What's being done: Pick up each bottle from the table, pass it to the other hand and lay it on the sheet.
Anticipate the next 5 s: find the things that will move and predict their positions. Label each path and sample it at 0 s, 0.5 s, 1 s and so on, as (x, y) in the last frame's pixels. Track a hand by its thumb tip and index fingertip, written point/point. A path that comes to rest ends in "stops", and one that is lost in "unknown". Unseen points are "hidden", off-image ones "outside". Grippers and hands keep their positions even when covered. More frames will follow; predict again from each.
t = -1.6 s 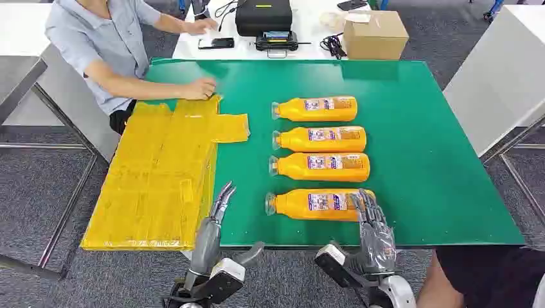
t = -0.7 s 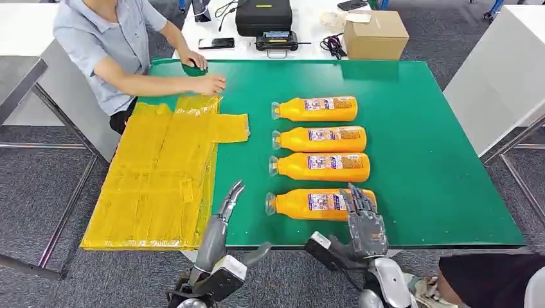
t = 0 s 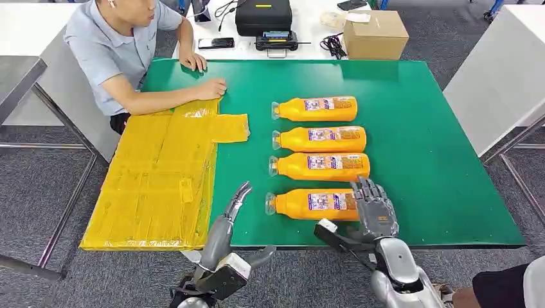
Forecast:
orange detergent bottle: (322, 204) (322, 203) (322, 203) (322, 203) (322, 203) (322, 204) (322, 206) (325, 204) (327, 199) (315, 197) (299, 197)
left robot hand: (275, 248)/(251, 187) (275, 248)/(252, 187) (275, 248)/(252, 187) (276, 250)/(256, 189) (278, 254)/(260, 191) (279, 254)/(262, 193) (280, 254)/(263, 193) (283, 255)/(265, 194) (286, 256)/(269, 195) (273, 246)/(259, 199) (256, 233)/(245, 203)
right robot hand: (339, 230)/(353, 183) (339, 227)/(351, 180) (339, 224)/(350, 178) (338, 222)/(348, 178) (336, 221)/(346, 179) (336, 223)/(346, 182) (339, 226)/(347, 188) (344, 226)/(351, 190) (347, 222)/(354, 190) (338, 225)/(344, 190) (326, 230)/(330, 191)

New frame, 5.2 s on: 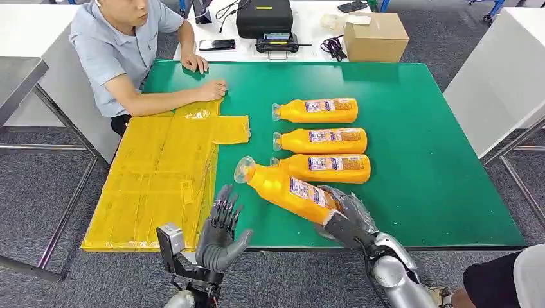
orange detergent bottle: (290, 192) (260, 191) (232, 200) (228, 199) (225, 194) (231, 183) (202, 184) (173, 185) (175, 182) stops
left robot hand: (250, 231)/(242, 206) (254, 227)/(250, 209) (246, 212)/(242, 179) (238, 211)/(236, 176) (238, 205)/(231, 174) (250, 200)/(218, 167) (221, 200)/(204, 168) (191, 199)/(189, 168) (196, 201)/(194, 166) (201, 199)/(198, 160) (208, 202)/(206, 163)
right robot hand: (316, 227)/(320, 186) (288, 225)/(289, 183) (267, 232)/(267, 189) (261, 233)/(260, 189) (255, 231)/(255, 186) (258, 245)/(254, 186) (259, 237)/(258, 180) (261, 230)/(263, 174) (261, 229)/(264, 173) (261, 228)/(265, 172) (265, 229)/(270, 173)
human hand (seated man's right) on the left: (222, 84)/(227, 88) (221, 83)/(227, 88) (221, 83)/(227, 88) (221, 83)/(227, 88) (221, 83)/(227, 88) (221, 83)/(227, 88) (221, 83)/(227, 88) (221, 83)/(227, 88) (222, 84)/(227, 89) (223, 86)/(228, 90) (228, 96)/(234, 99)
operator's human hand: outside outside outside outside outside outside outside (492, 133)/(473, 139) (476, 143)/(456, 149) (479, 144)/(459, 150) (497, 124)/(478, 131)

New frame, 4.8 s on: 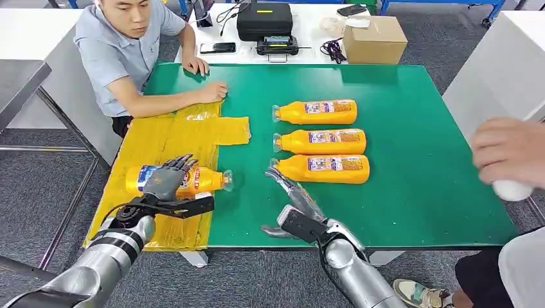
orange detergent bottle: (177, 180) (178, 179) (179, 178) (178, 176) (178, 174) (177, 173) (184, 137) (192, 102) (193, 94) stops
orange detergent bottle: (321, 167) (321, 167) (321, 167) (322, 176) (323, 186) (324, 196) (324, 196) (324, 196) (324, 196) (324, 196) (326, 190)
left robot hand: (201, 198)/(198, 160) (218, 208)/(219, 167) (236, 217)/(241, 174) (240, 221)/(231, 173) (244, 226)/(221, 173) (249, 231)/(211, 173) (254, 231)/(219, 172) (260, 231)/(227, 172) (267, 234)/(236, 174) (271, 238)/(243, 176) (274, 238)/(248, 176)
right robot hand: (262, 228)/(266, 172) (270, 231)/(278, 175) (278, 234)/(290, 179) (299, 231)/(311, 178) (320, 228)/(333, 178) (341, 225)/(354, 178) (340, 221)/(353, 176) (339, 217)/(353, 174) (339, 215)/(353, 173) (337, 214)/(350, 171) (336, 209)/(347, 174)
human hand (seated man's right) on the left: (223, 86)/(228, 90) (236, 110)/(243, 111) (250, 134)/(258, 132) (229, 144)/(237, 147) (209, 154)/(216, 162) (189, 164)/(195, 177) (207, 119)/(213, 128) (225, 74)/(231, 80) (229, 66)/(234, 70) stops

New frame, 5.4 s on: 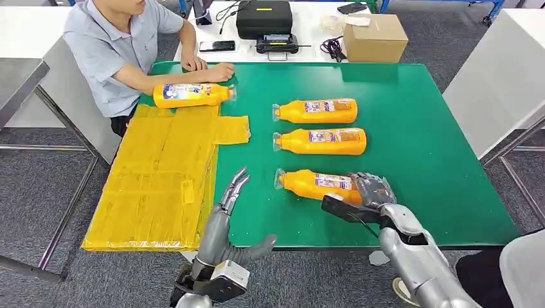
orange detergent bottle: (329, 187) (324, 188) (308, 190) (294, 174) (264, 182) (249, 184) (244, 183) (238, 182) (232, 181) (222, 179) (213, 178)
left robot hand: (275, 237)/(250, 176) (261, 227)/(232, 187) (254, 225)/(243, 202) (247, 217)/(237, 197) (266, 209)/(241, 182) (270, 210)/(247, 184) (264, 201)/(244, 177) (257, 194)/(239, 171) (249, 194)/(234, 168) (235, 196)/(228, 163) (221, 197)/(221, 158)
right robot hand: (339, 207)/(349, 174) (341, 215)/(347, 181) (324, 220)/(330, 185) (307, 209)/(313, 171) (284, 214)/(289, 174) (272, 214)/(277, 177) (266, 217)/(269, 180) (259, 222)/(262, 177) (256, 227)/(259, 175) (256, 230)/(264, 176) (256, 232)/(268, 177)
human hand (seated man's left) on the right: (186, 67)/(193, 71) (183, 69)/(191, 72) (185, 66)/(192, 69) (185, 66)/(192, 69) (185, 66)/(192, 69) (185, 66)/(192, 69) (185, 66)/(192, 69) (185, 66)/(192, 69) (179, 56)/(184, 57) (165, 30)/(165, 29) (151, 4)/(145, 0)

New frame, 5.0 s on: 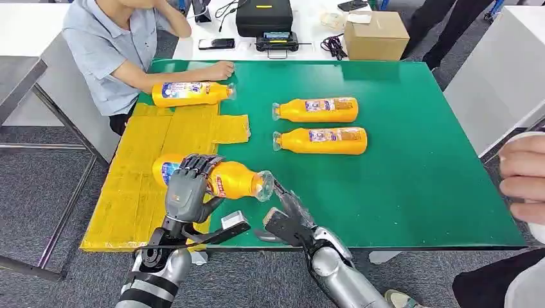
orange detergent bottle: (213, 178) (191, 175) (181, 180) stops
orange detergent bottle: (320, 140) (320, 140) (320, 140) (320, 140) (320, 140) (320, 140) (320, 140) (324, 141) (324, 136) (325, 176) (326, 195)
left robot hand: (221, 197)/(221, 158) (204, 193)/(205, 159) (199, 197)/(198, 165) (203, 192)/(198, 154) (203, 192)/(198, 154) (206, 192)/(201, 151) (212, 191)/(206, 146) (214, 190)/(198, 145) (230, 190)/(181, 151) (223, 199)/(178, 164) (218, 206)/(177, 173)
right robot hand: (256, 232)/(268, 177) (253, 232)/(258, 179) (256, 231)/(263, 178) (257, 231)/(263, 179) (258, 231)/(264, 179) (260, 236)/(267, 184) (261, 244)/(272, 192) (259, 243)/(272, 192) (280, 228)/(301, 180) (309, 233)/(325, 185) (330, 234)/(341, 187)
human hand (seated man's right) on the left: (229, 65)/(234, 69) (229, 65)/(234, 69) (229, 66)/(234, 70) (229, 66)/(234, 70) (229, 66)/(234, 70) (238, 73)/(245, 75) (252, 86)/(262, 84) (282, 136)/(291, 138) (283, 132)/(292, 133) (281, 168)/(290, 173) (250, 177)/(261, 172)
human hand (seated man's left) on the right: (151, 4)/(145, 0) (143, 7)/(135, 2) (153, 10)/(148, 3) (156, 57)/(163, 61) (157, 66)/(163, 70) (157, 69)/(163, 73) (157, 68)/(163, 72) (158, 73)/(163, 77) stops
operator's human hand: (521, 140)/(501, 153) (480, 151)/(460, 159) (471, 149)/(450, 157) (465, 158)/(444, 166) outside outside outside outside outside outside outside

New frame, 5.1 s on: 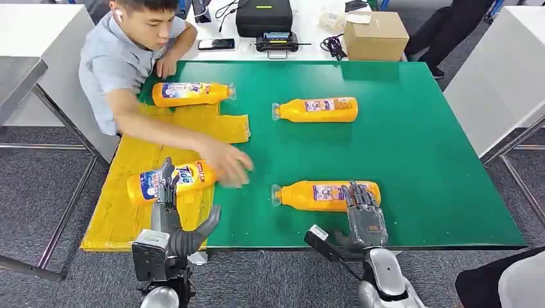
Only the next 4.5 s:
orange detergent bottle: (180, 180) (179, 155) (185, 118) stops
orange detergent bottle: (326, 196) (326, 195) (326, 194) (325, 192) (325, 191) (319, 189) (307, 190) (298, 187) (293, 178) (288, 168)
left robot hand: (217, 207)/(177, 174) (220, 208)/(181, 175) (224, 210)/(185, 176) (230, 211)/(192, 175) (240, 213)/(203, 175) (244, 213)/(207, 174) (245, 211)/(210, 174) (241, 209)/(212, 179) (238, 210)/(216, 189) (236, 210)/(221, 198)
right robot hand: (334, 233)/(344, 186) (338, 225)/(348, 179) (342, 214)/(356, 166) (342, 212)/(355, 165) (339, 210)/(352, 168) (334, 208)/(343, 173) (327, 212)/(332, 178) (319, 214)/(324, 178) (311, 208)/(320, 172) (302, 202)/(315, 166)
human hand (seated man's right) on the left: (240, 174)/(252, 166) (185, 128)/(192, 138) (195, 49)/(202, 55) (224, 61)/(229, 66) stops
human hand (seated man's left) on the right: (158, 73)/(163, 77) (160, 69)/(166, 74) (167, 58)/(172, 64) (151, 67)/(157, 69) (153, 71)/(160, 74) stops

